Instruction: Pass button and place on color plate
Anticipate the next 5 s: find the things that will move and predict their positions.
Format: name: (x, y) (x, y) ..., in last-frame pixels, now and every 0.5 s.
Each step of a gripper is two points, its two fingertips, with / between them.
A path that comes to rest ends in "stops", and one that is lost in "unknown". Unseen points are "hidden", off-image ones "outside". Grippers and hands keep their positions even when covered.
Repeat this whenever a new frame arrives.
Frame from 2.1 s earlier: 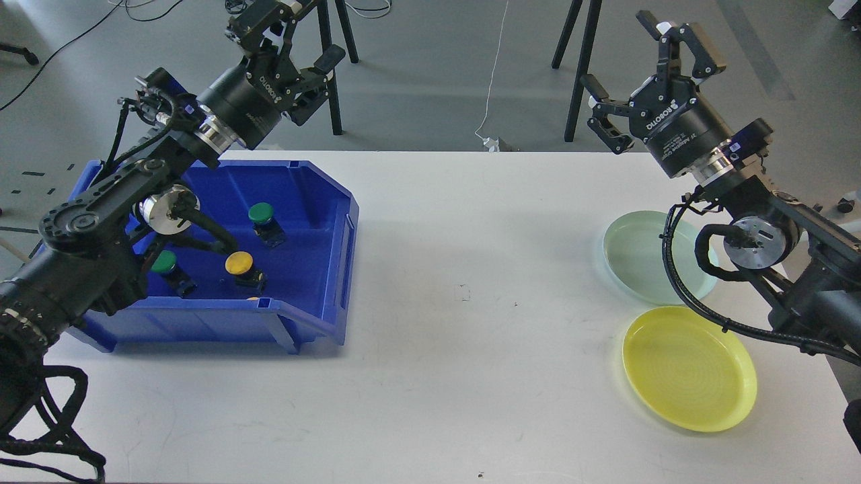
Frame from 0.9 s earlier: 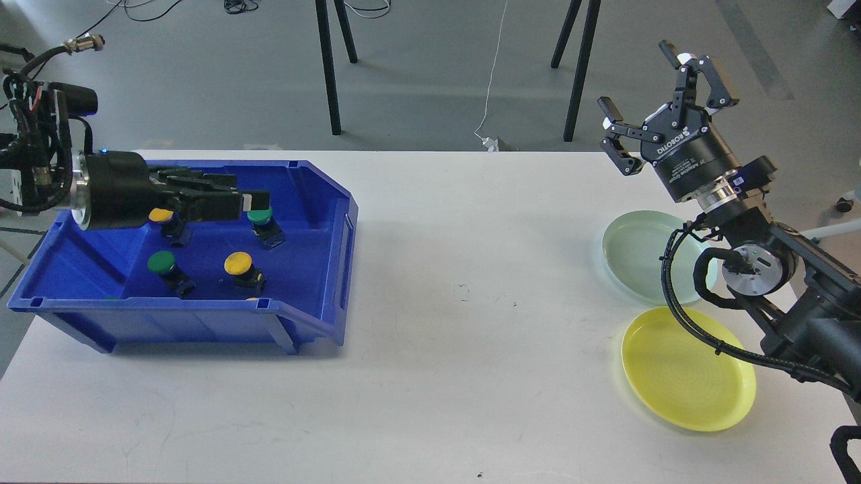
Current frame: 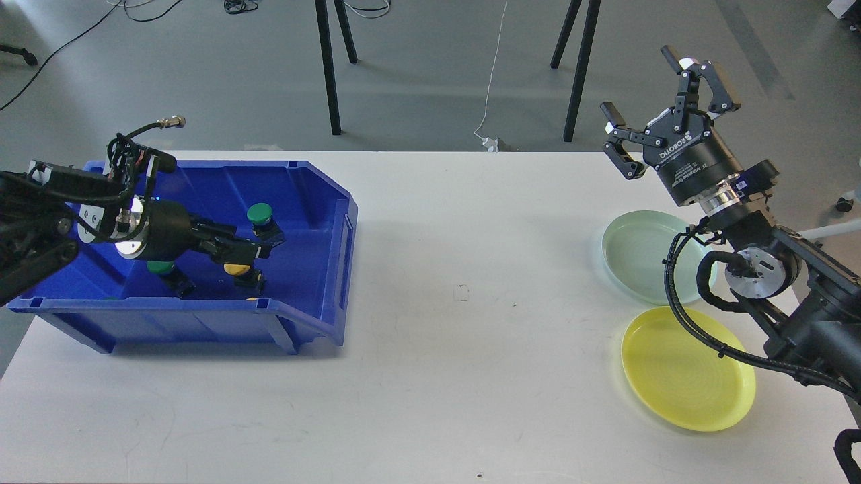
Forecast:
yellow push button: (245, 272) (245, 272) (246, 272) (248, 272) (310, 239) (397, 195) (448, 172) (448, 171) (448, 171) (451, 170) (503, 197)
robot's left gripper: (263, 250)/(229, 236) (260, 257)/(226, 244) (262, 268)/(228, 256) (251, 266)/(247, 265) (250, 184)/(247, 183) (398, 119)/(398, 122) (434, 159)/(433, 162) (434, 159)/(434, 162) (435, 159)/(434, 162) (427, 145)/(427, 181) (424, 142)/(425, 180)
robot's right gripper: (665, 50)/(608, 100) (665, 53)/(609, 102) (666, 56)/(609, 106) (667, 60)/(611, 109) (681, 58)/(622, 106) (685, 106)/(625, 150) (545, 148)/(501, 195) (490, 148)/(447, 196) (455, 160)/(448, 168) (454, 164)/(454, 165) (522, 175)/(521, 176)

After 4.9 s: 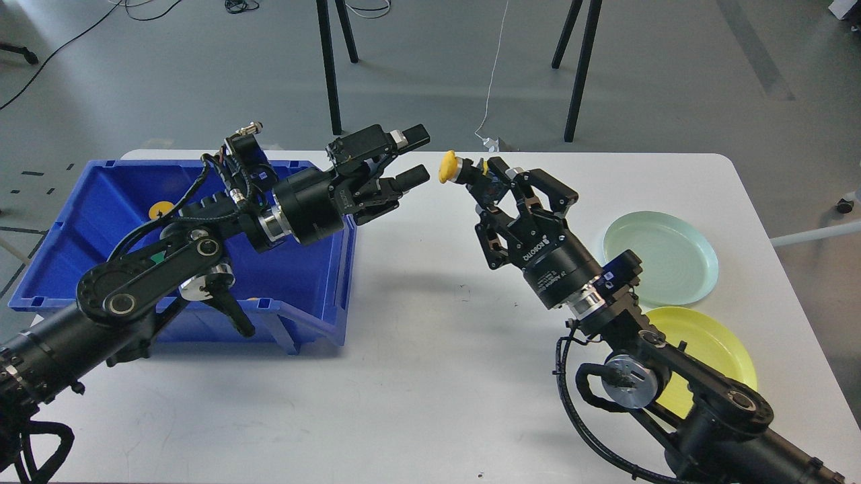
yellow push button: (474, 173) (659, 320) (701, 356) (669, 344) (650, 354) (662, 365) stops
green push button: (172, 273) (172, 273) (172, 273) (172, 273) (172, 273) (172, 273) (172, 273) (172, 273) (172, 273) (185, 258) (301, 151)
robot's left gripper: (424, 142)/(425, 180) (419, 135)/(422, 175) (419, 135)/(422, 175) (407, 129)/(412, 169) (184, 60)/(176, 92) (180, 196)/(139, 180) (189, 254)/(152, 232) (182, 261)/(143, 242) (176, 276)/(147, 262) (172, 268)/(166, 265) (241, 98)/(237, 100)
robot's right gripper: (487, 170)/(487, 170) (697, 325)/(696, 325) (724, 338)/(703, 368) (726, 325)/(694, 364) (732, 205)/(676, 248) (766, 156)/(694, 199) (765, 165)/(695, 207) (762, 168)/(691, 211) (763, 168)/(692, 210) (763, 171)/(692, 213) (773, 163)/(701, 205)

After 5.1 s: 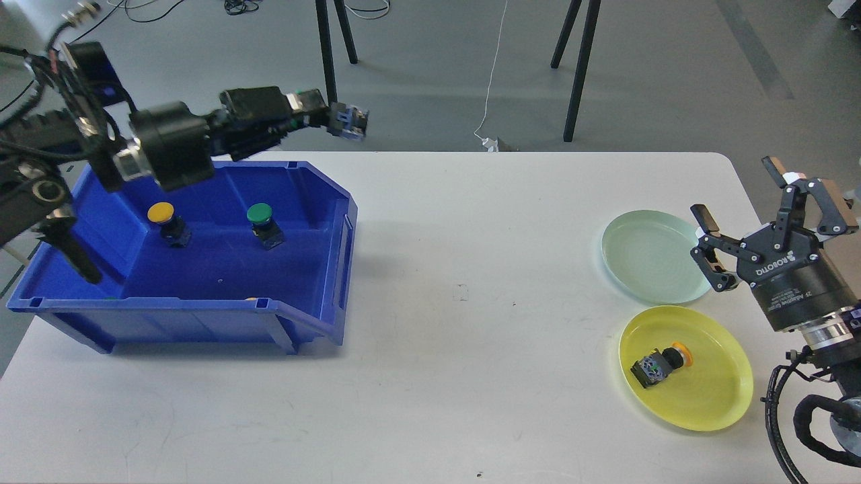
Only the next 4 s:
green push button: (336, 118) (438, 199) (436, 199) (436, 199) (440, 196) (522, 204) (692, 235) (691, 247) (679, 231)
robot's left gripper: (306, 105)/(304, 110) (423, 197)/(422, 203) (422, 197)/(421, 203) (422, 197)/(421, 203) (417, 188)/(416, 219) (414, 185)/(413, 220) (415, 185)/(415, 222) (414, 189)/(414, 226) (366, 132)/(378, 175)
robot's right gripper: (769, 160)/(701, 203) (554, 170)/(541, 210) (466, 169)/(455, 210) (439, 181)/(435, 203) (435, 197)/(435, 197) (521, 185)/(521, 185) (707, 242)/(707, 251) (707, 235)/(709, 271) (703, 154)/(683, 195)

